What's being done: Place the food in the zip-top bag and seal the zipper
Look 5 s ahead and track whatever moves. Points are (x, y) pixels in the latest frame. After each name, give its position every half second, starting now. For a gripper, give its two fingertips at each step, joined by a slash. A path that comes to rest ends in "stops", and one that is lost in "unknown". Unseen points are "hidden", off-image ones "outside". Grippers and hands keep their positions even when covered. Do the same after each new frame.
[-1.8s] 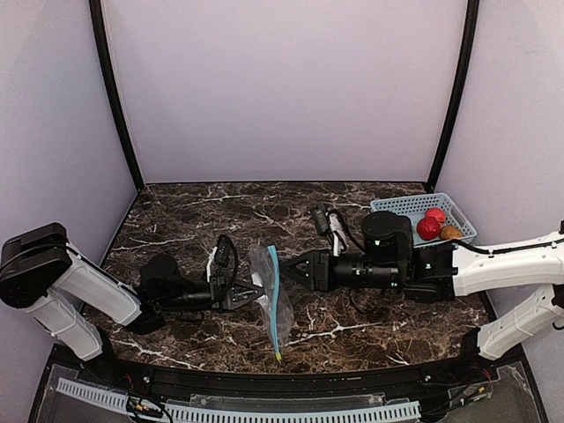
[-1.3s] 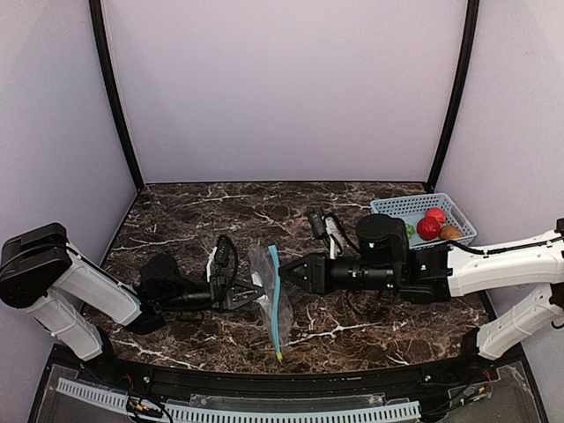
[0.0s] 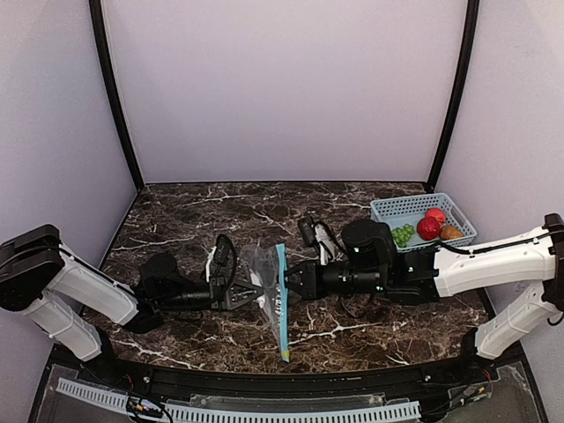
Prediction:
clear zip-top bag with blue zipper: (268, 294) (291, 283) (306, 279) (310, 286) (314, 292) (318, 296) (316, 297) (307, 292) (295, 287) (293, 279) (298, 269)
left gripper: (263, 290)/(263, 293) (272, 275)/(272, 278) (281, 267)/(281, 270) (286, 269)/(286, 272) (292, 271)/(292, 274) (292, 271)/(292, 273) (285, 269)/(285, 272) (281, 270)/(281, 272) (279, 270)/(279, 272) (274, 268)/(274, 271) (269, 269)/(269, 271)
right gripper: (282, 274)/(282, 280) (296, 265)/(296, 269) (303, 262)/(303, 264) (298, 266)/(298, 269) (294, 271)/(294, 274) (292, 275)/(292, 278) (291, 274)/(291, 277) (290, 276)/(290, 278) (287, 280)/(287, 283) (291, 280)/(291, 283) (298, 276)/(298, 279)

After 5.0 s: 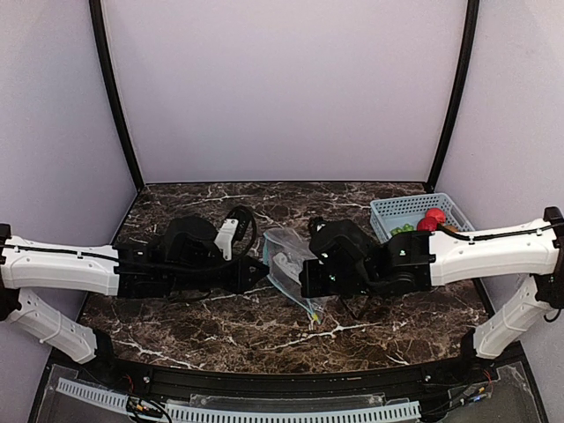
clear zip-top bag with blue zipper: (298, 269) (293, 267) (298, 268) (301, 271) (306, 276) (303, 274) (293, 263) (285, 261) (261, 249) (240, 253) (231, 258)
left gripper: (269, 269)/(269, 271) (292, 267)/(292, 270) (298, 261)/(298, 264) (291, 268)/(291, 270) (288, 274)/(288, 277) (287, 272)/(287, 275) (276, 263)/(276, 266) (267, 257)/(267, 259) (248, 243)/(248, 246) (229, 247)/(229, 249) (218, 254)/(218, 256)
right gripper: (299, 276)/(299, 278) (296, 277)/(296, 279) (294, 278)/(294, 281) (294, 279)/(294, 282) (293, 284)/(293, 286) (299, 287)/(299, 290) (306, 281)/(310, 290) (298, 276)/(318, 296) (327, 246)/(357, 265) (375, 214)/(395, 230) (380, 228)/(405, 242)

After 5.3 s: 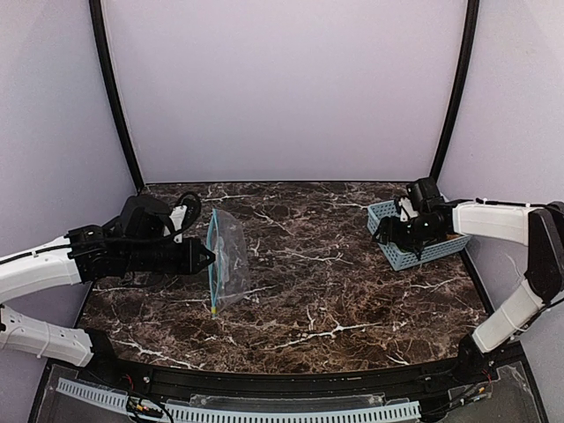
clear zip-top bag with blue zipper: (229, 260) (227, 263) (222, 260) (220, 263) (220, 263) (221, 263) (223, 263) (227, 263) (241, 266) (258, 269) (273, 272)
green cucumber: hidden hidden (427, 265) (427, 265) (436, 268) (438, 268) (438, 264) (445, 248) (410, 231) (364, 214) (336, 210)
light blue plastic basket: (419, 232) (410, 241) (405, 248) (405, 248) (415, 251) (421, 252) stops
left gripper: (215, 256)/(215, 259) (213, 259)/(213, 262) (210, 257)/(210, 260) (208, 260)/(208, 263) (208, 260)/(208, 263) (208, 260)/(208, 262) (212, 258)/(212, 261) (219, 257)/(219, 260) (244, 260)/(244, 262) (271, 262)/(271, 265) (278, 261)/(278, 264)
right gripper: (375, 238)/(401, 249) (386, 260)/(407, 267) (413, 256)/(436, 265) (414, 256)/(435, 265) (427, 260)/(445, 267) (428, 260)/(445, 265) (427, 256)/(445, 258) (436, 239)/(453, 242) (401, 221)/(412, 226) (354, 205)/(358, 212) (327, 203)/(331, 211)

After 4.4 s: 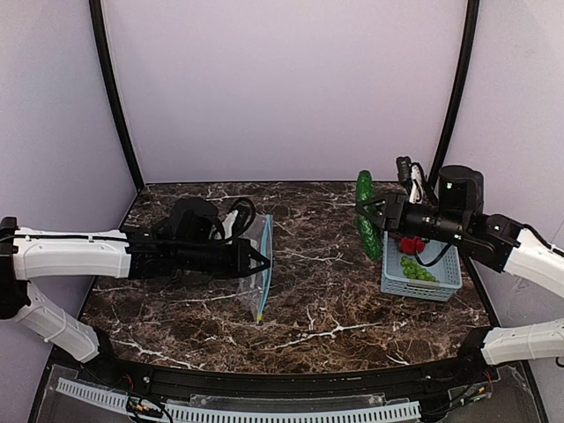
clear zip-top bag with blue zipper: (256, 269) (271, 272) (286, 275) (301, 278) (293, 280) (285, 283) (274, 290) (266, 284) (259, 283) stops
green cucumber: (368, 215) (339, 211) (311, 206) (283, 202) (286, 210) (289, 222) (297, 250) (299, 265) (301, 283) (304, 301) (309, 314)
left gripper: (270, 263)/(270, 265) (277, 261)/(277, 264) (284, 260)/(284, 263) (291, 259)/(291, 262) (291, 257)/(291, 260) (291, 257)/(291, 260) (289, 261)/(289, 264) (288, 262)/(288, 265) (286, 264)/(286, 266) (284, 268)/(284, 270) (281, 273)/(281, 276)
right gripper: (358, 205)/(362, 212) (330, 203)/(334, 211) (303, 201)/(307, 209) (275, 199)/(279, 208) (277, 206)/(281, 215) (280, 218)/(284, 226) (287, 243)/(289, 252) (290, 256)/(292, 266) (290, 271)/(292, 282) (293, 287)/(293, 299) (299, 299)/(296, 313)

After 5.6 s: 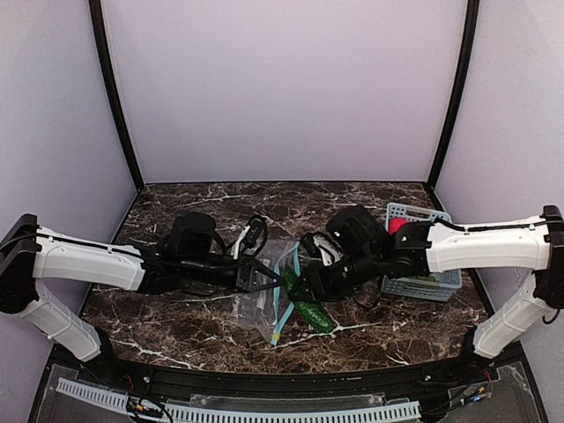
clear zip-top bag with blue zipper: (264, 288) (258, 273) (264, 267) (272, 280) (275, 285) (279, 283) (280, 283) (278, 284) (269, 289) (273, 287) (278, 282)
green cucumber: (308, 302) (302, 287) (297, 280) (299, 284) (297, 281) (289, 275) (285, 278) (275, 287) (268, 302) (273, 302) (277, 298)
left gripper: (283, 280)/(283, 283) (293, 282)/(293, 285) (292, 275)/(292, 277) (295, 273)/(295, 276) (293, 271)/(293, 274) (291, 263)/(291, 265) stops
right gripper: (296, 284)/(293, 297) (294, 264)/(295, 277) (291, 255)/(293, 267) (290, 256)/(296, 269) (290, 261)/(306, 277) (304, 267)/(312, 277) (306, 274)/(307, 277) (293, 277)/(294, 283) (289, 278)/(291, 291) (296, 282)/(297, 291) (292, 279)/(294, 287)

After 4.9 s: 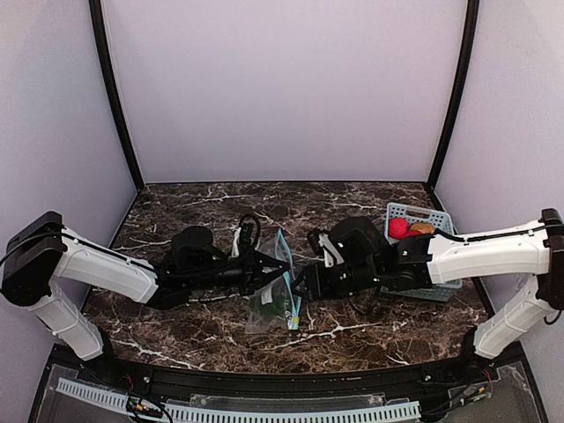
clear zip-top bag with blue zipper: (273, 287) (295, 262) (287, 264) (282, 255) (282, 232) (285, 225) (289, 226) (284, 246) (284, 287) (281, 316) (273, 310)
green cucumber: (273, 302) (294, 281) (288, 282) (284, 276) (287, 264) (292, 262) (296, 264) (283, 274) (281, 306) (275, 326) (269, 322)
left gripper: (290, 264)/(290, 267) (282, 248)/(282, 250) (280, 257)/(280, 260) (263, 270)/(263, 273) (246, 261)/(246, 268) (245, 241)/(244, 247) (249, 220)/(249, 224) (251, 234)/(251, 238) (253, 268)/(253, 271) (255, 288)/(255, 290) (248, 283)/(248, 286)
right gripper: (292, 284)/(294, 293) (294, 259)/(295, 264) (292, 263)/(292, 267) (290, 258)/(290, 262) (308, 235)/(309, 240) (319, 228)/(320, 234) (325, 230)/(326, 236) (320, 251)/(321, 258) (319, 281)/(320, 291) (319, 298)/(318, 316) (310, 302)/(309, 317)

